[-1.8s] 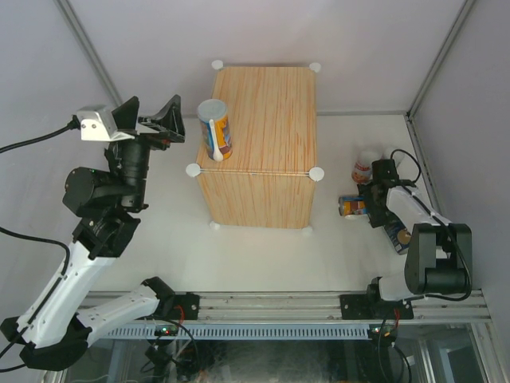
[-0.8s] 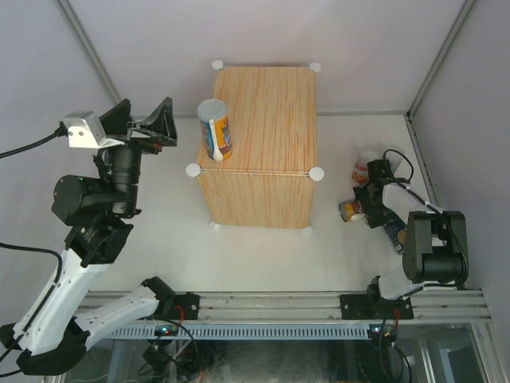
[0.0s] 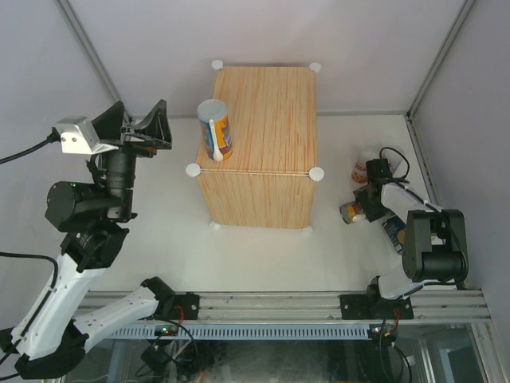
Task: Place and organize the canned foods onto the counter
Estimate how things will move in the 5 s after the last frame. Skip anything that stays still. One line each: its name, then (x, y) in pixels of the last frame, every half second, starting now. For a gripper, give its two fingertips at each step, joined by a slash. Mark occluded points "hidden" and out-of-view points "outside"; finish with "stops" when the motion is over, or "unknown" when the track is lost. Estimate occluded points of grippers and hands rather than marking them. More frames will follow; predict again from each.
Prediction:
tall orange and blue can with spoon: (361, 204) (359, 203) (359, 198) (363, 188) (364, 158) (358, 135) (331, 131) (304, 127) (280, 122) (284, 108) (288, 87)
robot's left gripper: (125, 100)/(164, 99) (120, 101)/(159, 99) (125, 103)/(164, 101) (141, 101)/(178, 98) (138, 103)/(174, 100) (137, 103)/(173, 99) (137, 103)/(173, 100) (142, 104)/(177, 102) (146, 106)/(181, 104) (147, 108)/(183, 106) (144, 105)/(179, 102)
robot's right gripper: (359, 202)/(367, 217) (354, 200)/(366, 214) (352, 189)/(367, 200) (355, 183)/(372, 193) (356, 150)/(377, 157) (346, 124)/(371, 126) (305, 111)/(331, 107) (273, 119)/(297, 112) (268, 126)/(291, 119) (273, 111)/(296, 105) (278, 87)/(300, 83)

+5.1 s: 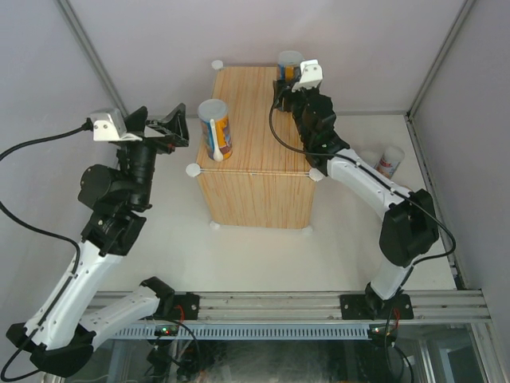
tall orange and blue can with spoon: (289, 81) (285, 67) (285, 62) (286, 62) (287, 65) (286, 67) (286, 67) (286, 67) (286, 67) (287, 65) (287, 63)
robot's left gripper: (146, 106)/(181, 103) (146, 105)/(181, 102) (147, 108)/(182, 105) (148, 110)/(182, 106) (150, 110)/(183, 108) stops
robot's right gripper: (278, 81)/(300, 77) (276, 67)/(296, 63) (277, 62)/(297, 58) (277, 62)/(298, 60) (279, 66)/(300, 63) (275, 77)/(302, 74) (277, 83)/(303, 80) (281, 83)/(308, 79) (284, 85)/(309, 82) (285, 80)/(309, 78) (287, 77)/(311, 75)

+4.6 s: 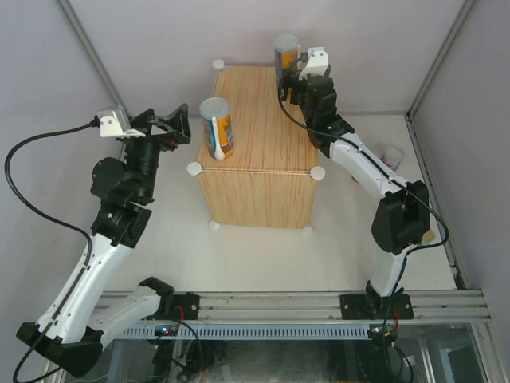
tall orange and blue can with spoon: (217, 128) (216, 129) (215, 130) (215, 130) (215, 130) (217, 129) (221, 125) (224, 121) (229, 110) (234, 91) (235, 75)
robot's left gripper: (153, 108)/(184, 104) (153, 108)/(184, 104) (158, 114)/(190, 117) (166, 134)/(197, 147) (193, 139)/(222, 150) (196, 139)/(227, 144) (204, 134)/(230, 139) (212, 129)/(235, 134) (221, 117)/(243, 123) (224, 96)/(245, 100) (225, 79)/(245, 81)
robot's right gripper: (285, 79)/(309, 77) (287, 75)/(311, 74) (284, 85)/(311, 83) (289, 90)/(319, 88) (301, 100)/(332, 99) (305, 102)/(337, 101) (305, 104)/(336, 102) (312, 105)/(344, 104) (319, 111)/(352, 110) (326, 122)/(358, 121) (326, 131)/(357, 130)

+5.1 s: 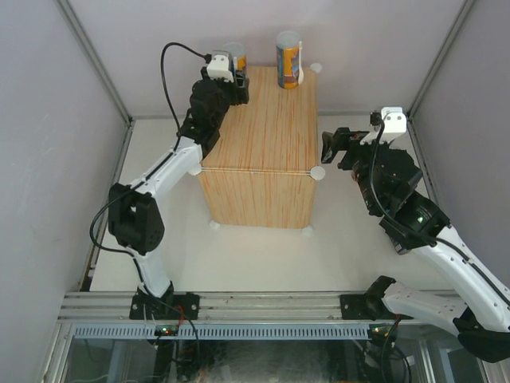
robot's left gripper: (226, 77)/(247, 79) (228, 71)/(248, 73) (226, 69)/(247, 71) (223, 66)/(249, 69) (226, 68)/(254, 69) (226, 68)/(254, 70) (220, 71)/(249, 71) (208, 74)/(236, 72) (212, 75)/(225, 73) (209, 62)/(220, 59) (211, 66)/(221, 63)
robot's right gripper: (325, 133)/(356, 132) (324, 141)/(355, 141) (324, 143)/(355, 143) (324, 142)/(355, 142) (324, 143)/(355, 142) (327, 142)/(357, 142) (327, 142)/(357, 141) (326, 142)/(356, 140) stops

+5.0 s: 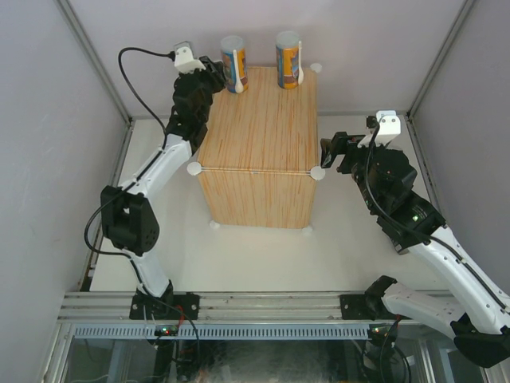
robot's left gripper: (211, 66)/(220, 63) (210, 65)/(220, 62) (213, 68)/(222, 65) (214, 69)/(222, 67) (217, 76)/(224, 73) (219, 77)/(226, 74) (222, 77)/(230, 75) (214, 78)/(232, 73) (199, 77)/(222, 69) (171, 89)/(196, 80) (172, 99)/(198, 94)
robot's right gripper: (324, 139)/(354, 138) (322, 139)/(352, 138) (322, 139)/(351, 137) (321, 139)/(350, 138) (321, 139)/(350, 138) (319, 139)/(348, 138) (319, 139)/(349, 138) (323, 138)/(353, 138) (348, 138)/(379, 145) (361, 148)/(390, 161) (359, 158)/(385, 172)

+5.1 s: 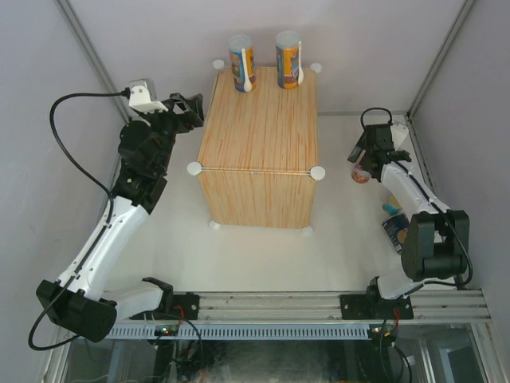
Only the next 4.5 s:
small red and white can: (364, 167) (364, 167) (364, 167) (364, 167) (363, 166) (359, 169) (361, 161) (351, 146) (333, 131) (316, 115)
robot's left gripper: (174, 99)/(200, 95) (177, 100)/(203, 97) (179, 100)/(205, 97) (180, 100)/(205, 97) (181, 103)/(206, 101) (180, 104)/(205, 101) (177, 105)/(202, 100) (179, 104)/(203, 99) stops
robot's right gripper: (360, 160)/(385, 173) (359, 147)/(384, 161) (357, 150)/(381, 164) (358, 152)/(379, 163) (360, 153)/(375, 162) (355, 156)/(371, 164) (356, 148)/(374, 156) (357, 121)/(378, 128) (343, 101)/(368, 105) (313, 93)/(339, 92)

